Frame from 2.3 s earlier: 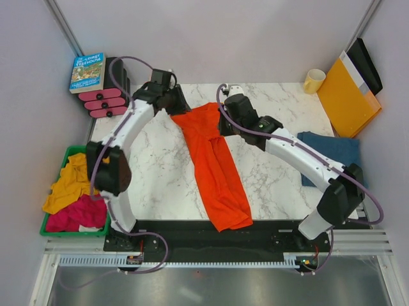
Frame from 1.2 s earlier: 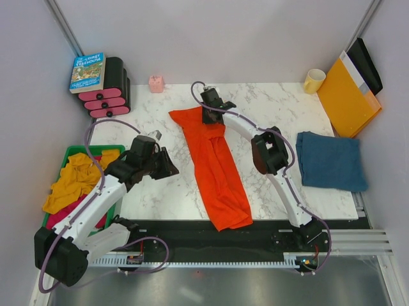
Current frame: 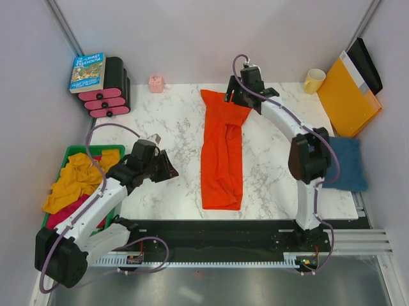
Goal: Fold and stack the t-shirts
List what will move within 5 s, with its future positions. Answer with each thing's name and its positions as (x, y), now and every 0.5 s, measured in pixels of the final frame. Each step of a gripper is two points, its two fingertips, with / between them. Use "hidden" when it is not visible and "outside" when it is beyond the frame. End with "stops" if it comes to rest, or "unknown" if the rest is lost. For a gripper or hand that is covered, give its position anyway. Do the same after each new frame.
orange t-shirt: (223, 147) (223, 147) (223, 147) (223, 148) (221, 150) (218, 153) stops
robot's left gripper: (173, 175)/(177, 174) (193, 180)/(195, 180) (208, 182)/(210, 182) (207, 189)/(209, 188) (202, 191)/(204, 190) (191, 193)/(195, 192) (190, 195)/(195, 194) (188, 198)/(194, 197) (188, 198)/(195, 197) (187, 200)/(194, 199) (188, 203)/(194, 202)
robot's right gripper: (225, 99)/(237, 102) (234, 171)/(234, 171) (240, 186)/(240, 186) (239, 186)/(239, 186) (243, 189)/(243, 189) (243, 189)/(251, 190) (222, 217)/(233, 215) (221, 214)/(232, 213) (220, 209)/(230, 209) (221, 213)/(228, 213) (222, 215)/(227, 215)

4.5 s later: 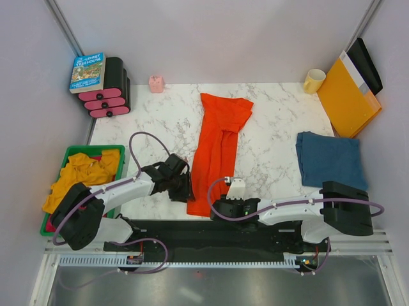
robot's left gripper: (187, 200)/(194, 199) (187, 203)/(194, 202) (187, 207)/(189, 207) (189, 208)/(189, 208) (193, 207)/(193, 207) (189, 204)/(196, 203) (195, 205)/(206, 205) (198, 210)/(205, 210) (202, 213)/(203, 213) (200, 213)/(200, 213) (195, 209)/(195, 209)
robot's right gripper: (221, 213)/(228, 213) (222, 215)/(227, 215) (223, 215)/(227, 215) (231, 216)/(231, 216) (239, 214)/(239, 214) (245, 215)/(245, 215) (241, 213)/(241, 213) (240, 213)/(240, 213) (240, 214)/(240, 214) (242, 214)/(242, 214) (238, 207)/(238, 207)

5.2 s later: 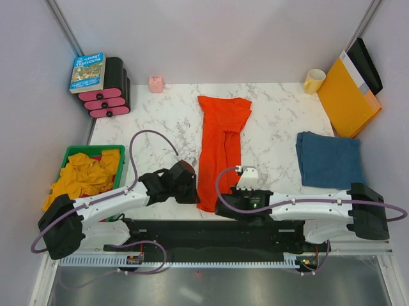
orange t-shirt: (222, 152) (222, 140) (221, 135) (221, 131) (221, 129) (222, 128) (222, 127) (223, 126) (223, 133) (221, 147) (219, 156)
robot's left gripper: (199, 201)/(199, 201) (203, 168)/(203, 168) (201, 141)/(201, 141) (204, 131)/(204, 131) (208, 127)/(208, 127) (209, 119)/(209, 119) (198, 127)/(207, 125) (203, 133)/(209, 132) (207, 151)/(211, 150) (207, 172)/(210, 171) (198, 186)/(205, 185)
robot's right gripper: (236, 200)/(236, 200) (245, 172)/(245, 172) (242, 149)/(242, 149) (240, 136)/(240, 136) (240, 139)/(240, 139) (240, 128)/(240, 128) (236, 130)/(246, 131) (225, 138)/(225, 138) (223, 150)/(223, 150) (228, 172)/(228, 172) (231, 179)/(237, 180)

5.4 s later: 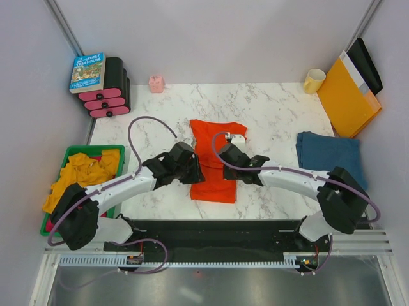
robot's left gripper: (200, 180)/(204, 179) (203, 188)/(203, 188) (203, 189)/(203, 189) (202, 192)/(202, 192) (198, 180)/(203, 180) (185, 195)/(192, 194) (192, 192)/(198, 192) (195, 193)/(195, 193) (196, 193)/(196, 193) (197, 193)/(197, 193) (194, 196)/(194, 196)
robot's right gripper: (226, 173)/(226, 173) (216, 168)/(216, 168) (220, 158)/(220, 158) (230, 150)/(230, 150) (223, 143)/(229, 143) (230, 179)/(235, 179) (230, 185)/(236, 184) (230, 193)/(238, 193) (228, 198)/(235, 198) (227, 196)/(234, 196) (230, 202)/(230, 202)

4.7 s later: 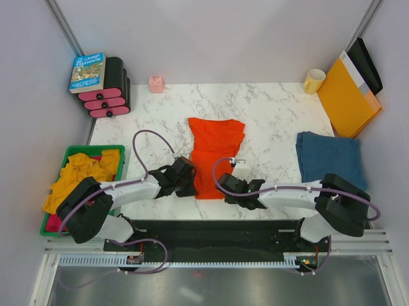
orange t-shirt: (215, 158) (218, 164) (215, 161) (217, 154) (219, 148) (219, 145) (220, 142) (220, 144) (218, 166) (217, 173) (217, 172)
robot's left gripper: (196, 193)/(196, 193) (193, 197)/(193, 197) (191, 189)/(191, 189) (200, 166)/(200, 166) (202, 135)/(202, 135) (206, 125)/(206, 125) (201, 123)/(207, 121) (211, 139)/(213, 139) (202, 169)/(204, 169) (200, 161)/(204, 160) (210, 159)/(211, 159)
robot's right gripper: (228, 196)/(229, 196) (231, 204)/(231, 204) (230, 191)/(230, 191) (235, 160)/(235, 160) (243, 140)/(243, 140) (241, 131)/(241, 131) (229, 122)/(232, 123) (223, 143)/(223, 143) (222, 166)/(222, 166) (218, 158)/(220, 157) (224, 157)/(224, 157)

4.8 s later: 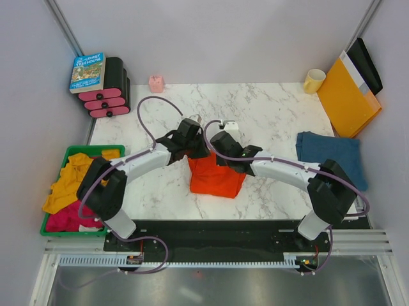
robot's left gripper: (208, 154)/(210, 154) (212, 156)/(214, 156) (210, 154)/(217, 154) (188, 173)/(199, 174) (188, 176)/(198, 177) (190, 174)/(200, 176) (188, 179)/(197, 180) (190, 181)/(199, 182) (186, 182)/(195, 183) (200, 176)/(210, 178) (200, 173)/(220, 177)
robot's right gripper: (220, 156)/(220, 156) (228, 159)/(228, 159) (243, 154)/(250, 154) (255, 149)/(279, 148) (297, 149)/(319, 160) (294, 150)/(312, 160) (286, 147)/(307, 152) (280, 142)/(301, 143) (278, 143)/(299, 144) (278, 143)/(299, 144) (272, 141)/(292, 140)

